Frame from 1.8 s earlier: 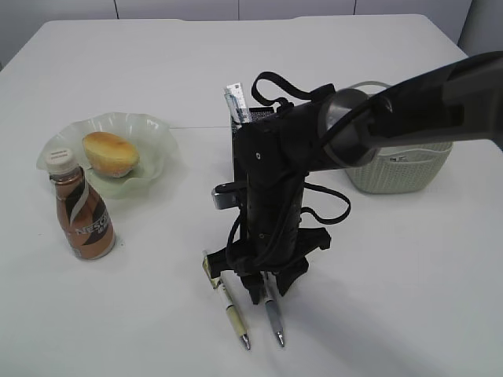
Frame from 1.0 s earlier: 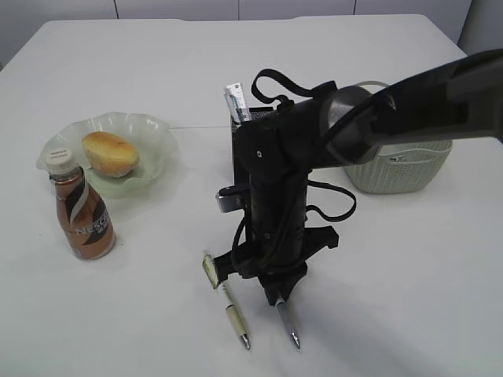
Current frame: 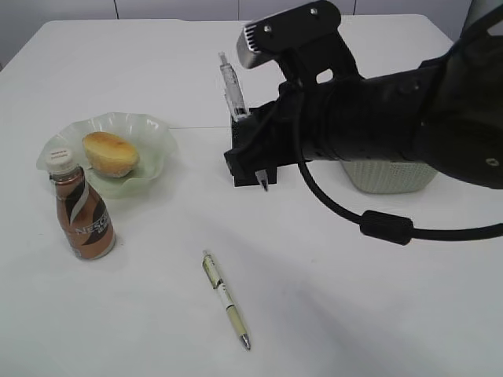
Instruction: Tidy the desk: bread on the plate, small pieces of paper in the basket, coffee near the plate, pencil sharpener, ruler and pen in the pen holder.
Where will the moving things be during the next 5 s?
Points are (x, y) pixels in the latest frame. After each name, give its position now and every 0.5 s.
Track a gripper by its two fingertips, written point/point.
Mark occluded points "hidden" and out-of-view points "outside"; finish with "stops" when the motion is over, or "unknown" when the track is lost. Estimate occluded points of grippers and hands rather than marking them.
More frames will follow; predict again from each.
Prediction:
grey and white pen: (244, 122) (235, 77) (236, 56) (245, 66) (251, 78) (256, 85) (258, 109) (255, 133) (255, 133) hidden hidden
robot's right gripper: (245, 132)/(251, 129) (249, 66)/(254, 64) (240, 55)/(245, 53) (248, 69)/(252, 68) (249, 82)/(253, 81) (254, 90)/(259, 89) (254, 96)/(273, 92) (258, 78)/(282, 78) (298, 91)/(326, 90) (317, 191)/(349, 188) (273, 224)/(303, 210)

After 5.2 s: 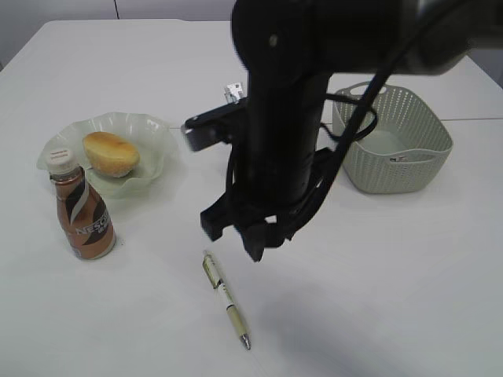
cream and white pen: (226, 299) (226, 299) (226, 299) (226, 299) (226, 299) (226, 299) (231, 299) (235, 266) (243, 172) (266, 92) (238, 65)
robot's right gripper: (257, 254)/(285, 235) (215, 279)/(246, 266) (203, 284)/(232, 273) (203, 289)/(231, 277) (214, 302)/(242, 288) (219, 309)/(247, 295) (231, 300)/(237, 297) (237, 280)/(242, 277) (244, 178)/(250, 175) (273, 104)/(279, 101) (229, 55)/(235, 52)

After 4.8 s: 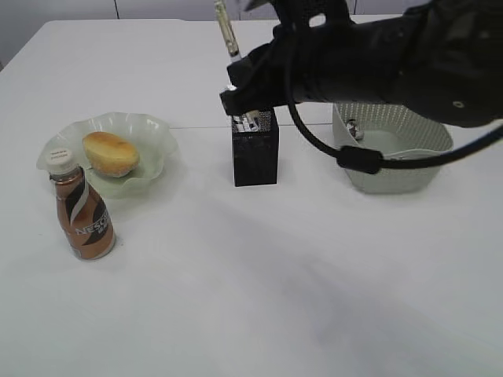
cream and white pen: (237, 63) (239, 70) (241, 77) (244, 84) (249, 97) (248, 123) (247, 139) stops
robot's right gripper: (238, 73)/(243, 70) (250, 48)/(255, 46) (235, 70)/(239, 68) (245, 90)/(249, 88) (249, 96)/(256, 92) (245, 98)/(261, 91) (287, 60)/(306, 53) (378, 124)/(401, 114) (387, 99)/(413, 92) outside outside

